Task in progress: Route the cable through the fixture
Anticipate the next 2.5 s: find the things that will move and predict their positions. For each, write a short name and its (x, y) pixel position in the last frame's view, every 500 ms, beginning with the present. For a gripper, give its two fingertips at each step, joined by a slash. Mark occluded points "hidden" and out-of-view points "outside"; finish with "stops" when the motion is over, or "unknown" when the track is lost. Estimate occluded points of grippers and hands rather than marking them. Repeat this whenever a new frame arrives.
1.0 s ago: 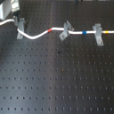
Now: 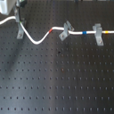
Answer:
robot gripper: (18, 22)/(19, 20) (18, 22)/(19, 21) (19, 24)/(19, 22) (21, 24)/(21, 22) (20, 23)/(19, 21) (19, 25)/(19, 23)

